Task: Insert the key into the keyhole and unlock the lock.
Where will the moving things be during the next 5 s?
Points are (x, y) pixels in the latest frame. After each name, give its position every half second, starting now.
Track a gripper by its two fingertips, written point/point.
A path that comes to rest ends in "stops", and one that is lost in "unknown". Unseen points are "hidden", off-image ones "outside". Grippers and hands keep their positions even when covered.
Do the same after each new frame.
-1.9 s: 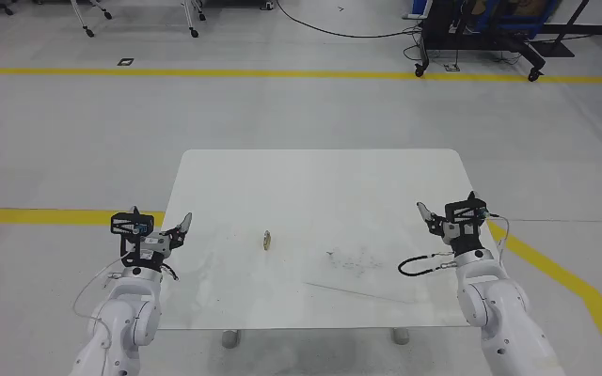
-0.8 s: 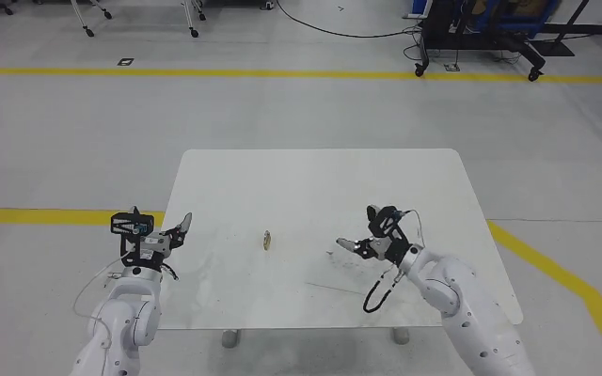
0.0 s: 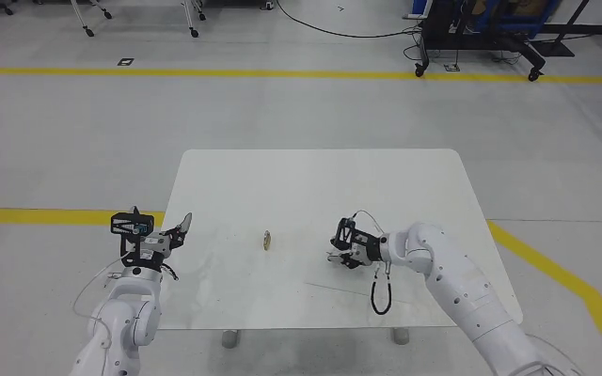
small silver key: (330, 254) (330, 254) (331, 249) (327, 246) (325, 242) (328, 237) (331, 232) (320, 223) (324, 215) (314, 200) (309, 199)
robot's left gripper: (136, 209)/(196, 216) (136, 209)/(196, 216) (136, 209)/(196, 216) (171, 204)/(227, 223) (268, 185)/(301, 230) (291, 192)/(311, 237) (277, 171)/(311, 210) (265, 171)/(291, 194) (282, 184)/(301, 207) (293, 188)/(289, 202) (303, 196)/(305, 202)
robot's right gripper: (328, 262)/(333, 243) (326, 253)/(327, 253) (329, 249)/(330, 249) (327, 248)/(327, 248) (325, 243)/(325, 242) (328, 236)/(328, 236) (331, 232)/(331, 231) (324, 220)/(324, 220) (328, 213)/(328, 213) (318, 197)/(318, 197) (313, 196)/(313, 196)

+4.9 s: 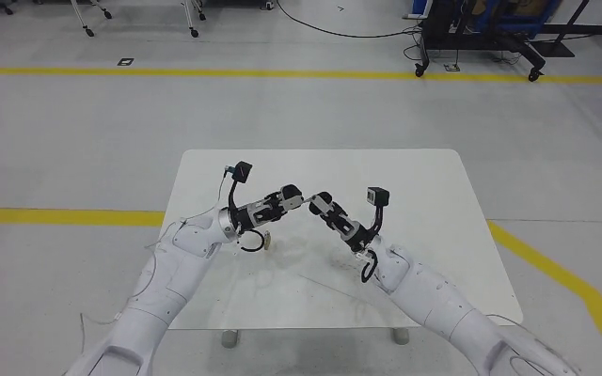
small silver key: (309, 199) (308, 200) (306, 197) (303, 191) (309, 211) (317, 238) (321, 246) (322, 248) (338, 234) (359, 216) (359, 216)
robot's left gripper: (301, 194)/(302, 200) (306, 200)/(306, 200) (305, 199)/(305, 199) (297, 189)/(297, 189) (301, 202)/(301, 202) (316, 240)/(316, 240) (319, 247)/(319, 247) (319, 247)/(319, 248) (310, 218)/(317, 237) (253, 208)/(287, 239) (257, 224)/(281, 244)
robot's right gripper: (313, 196)/(313, 196) (311, 198)/(311, 198) (312, 196)/(312, 195) (321, 205)/(315, 194) (314, 241)/(318, 218) (331, 260)/(331, 233) (321, 256)/(321, 246) (321, 252)/(321, 252) (339, 234)/(339, 234) (360, 221)/(360, 221) (360, 221)/(360, 221)

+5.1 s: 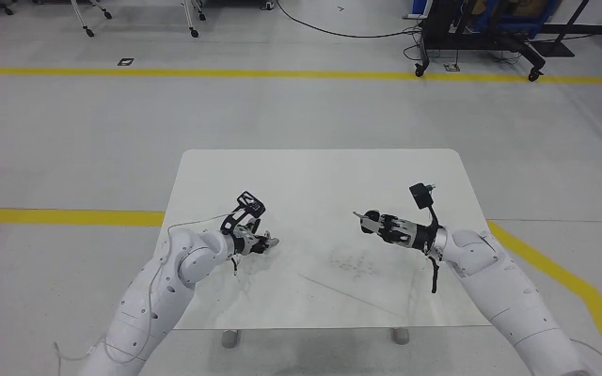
small silver key: (359, 216) (359, 216) (356, 216) (349, 202) (329, 200) (315, 204) (312, 211) stops
brass padlock: (267, 241) (269, 237) (276, 225) (287, 211) (290, 197) (288, 187) (295, 188) stops
robot's left gripper: (257, 225)/(280, 244) (268, 235)/(269, 236) (275, 204)/(275, 204) (291, 203)/(291, 203) (291, 197)/(291, 197) (290, 175)/(290, 175) (300, 181)/(300, 180) (305, 185)/(305, 185) stops
robot's right gripper: (360, 221)/(360, 221) (360, 221)/(360, 221) (360, 221)/(360, 221) (348, 207)/(348, 207) (340, 198)/(340, 198) (313, 208)/(313, 208) (308, 222)/(308, 222) (311, 215)/(311, 215) (310, 212)/(310, 212) (310, 209)/(310, 209) (308, 207)/(308, 207)

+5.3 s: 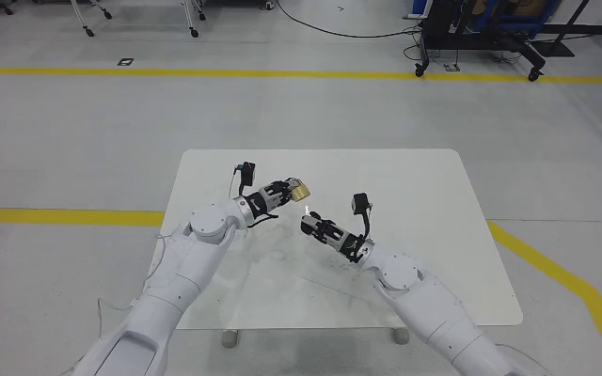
brass padlock: (298, 190) (299, 195) (302, 200) (303, 201) (304, 204) (306, 208) (307, 209) (300, 196) (298, 205) (296, 204) (300, 192)
robot's left gripper: (301, 182)/(301, 182) (304, 189)/(304, 189) (307, 193)/(307, 193) (307, 194)/(307, 194) (309, 197)/(309, 196) (311, 201)/(311, 201) (311, 203)/(312, 202) (304, 189)/(304, 189) (305, 200)/(305, 200) (306, 201)/(306, 201) (304, 180)/(304, 179)
robot's right gripper: (302, 216)/(302, 216) (302, 224)/(302, 224) (301, 223)/(301, 223) (302, 224)/(302, 224) (303, 228)/(303, 229) (306, 226)/(306, 226) (308, 221)/(308, 221) (316, 216)/(314, 228) (332, 216)/(314, 212) (312, 208)/(309, 204) (323, 214)/(304, 224)

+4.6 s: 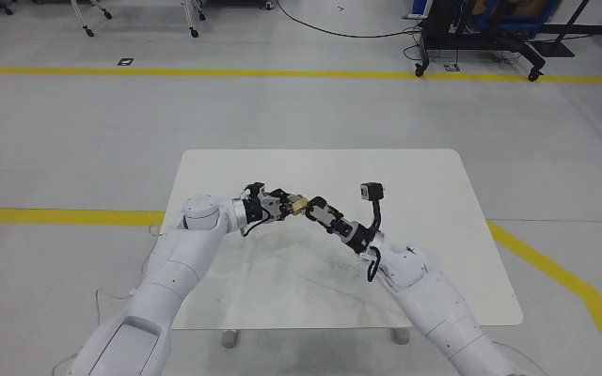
small silver key: (305, 208) (306, 200) (306, 202) (306, 204) (307, 203) (307, 203) (308, 204) (310, 205) (311, 207) (313, 218) (322, 243)
brass padlock: (295, 203) (301, 189) (302, 192) (302, 194) (302, 194) (302, 194) (303, 194) (304, 195) (305, 196) (309, 206) (321, 229)
robot's left gripper: (305, 199)/(305, 198) (306, 182)/(306, 182) (308, 187)/(308, 186) (309, 187)/(309, 187) (306, 183)/(306, 183) (305, 182)/(305, 181) (308, 186)/(308, 186) (309, 185)/(309, 185) (310, 186)/(310, 186) (305, 181)/(305, 181) (335, 233)/(336, 233)
robot's right gripper: (314, 210)/(309, 203) (320, 213)/(304, 223) (308, 207)/(300, 214) (305, 206)/(305, 207) (306, 206)/(305, 206) (306, 207)/(305, 211) (307, 205)/(307, 205) (308, 204)/(308, 204) (315, 205)/(314, 205) (333, 202)/(322, 213) (393, 197)/(379, 207)

